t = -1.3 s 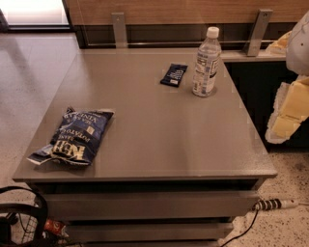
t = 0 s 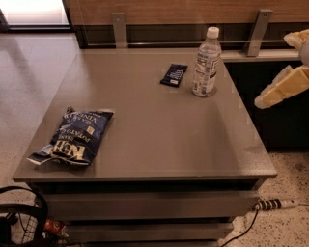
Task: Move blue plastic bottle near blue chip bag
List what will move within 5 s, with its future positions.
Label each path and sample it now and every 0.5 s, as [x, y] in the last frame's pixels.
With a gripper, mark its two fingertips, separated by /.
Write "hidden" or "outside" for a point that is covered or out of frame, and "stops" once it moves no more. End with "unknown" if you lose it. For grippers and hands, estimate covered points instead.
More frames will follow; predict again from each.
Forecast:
clear plastic water bottle: [207, 65] [207, 65] [207, 65] [207, 65] [207, 65] [207, 65] [207, 65] [207, 64] [205, 63] [206, 59] [207, 55]
robot gripper: [257, 103]/[285, 38] [244, 92]/[276, 39] [231, 87]/[263, 43] [221, 84]/[250, 46] [212, 82]/[241, 44] [204, 79]/[232, 41] [198, 75]/[221, 42] [196, 68]/[210, 47] [195, 64]/[203, 50] [196, 60]/[205, 46] [197, 57]/[206, 43]

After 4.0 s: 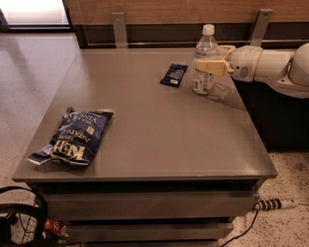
clear plastic water bottle: [205, 63] [206, 59] [207, 55] [205, 53] [197, 54] [187, 59] [170, 73] [153, 86] [140, 97] [127, 109] [121, 113]
robot gripper: [195, 64]/[203, 50] [196, 60]/[205, 46] [197, 57]/[206, 43] [194, 55]/[204, 41] [185, 58]/[196, 42] [174, 63]/[186, 47] [155, 77]/[168, 58] [137, 90]/[149, 71] [124, 101]/[135, 81] [111, 112]/[121, 92] [105, 116]/[115, 96]

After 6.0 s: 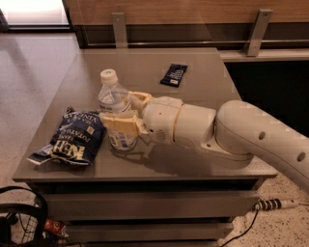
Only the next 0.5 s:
robot gripper: [101, 118]/[111, 97] [95, 133]/[128, 88]

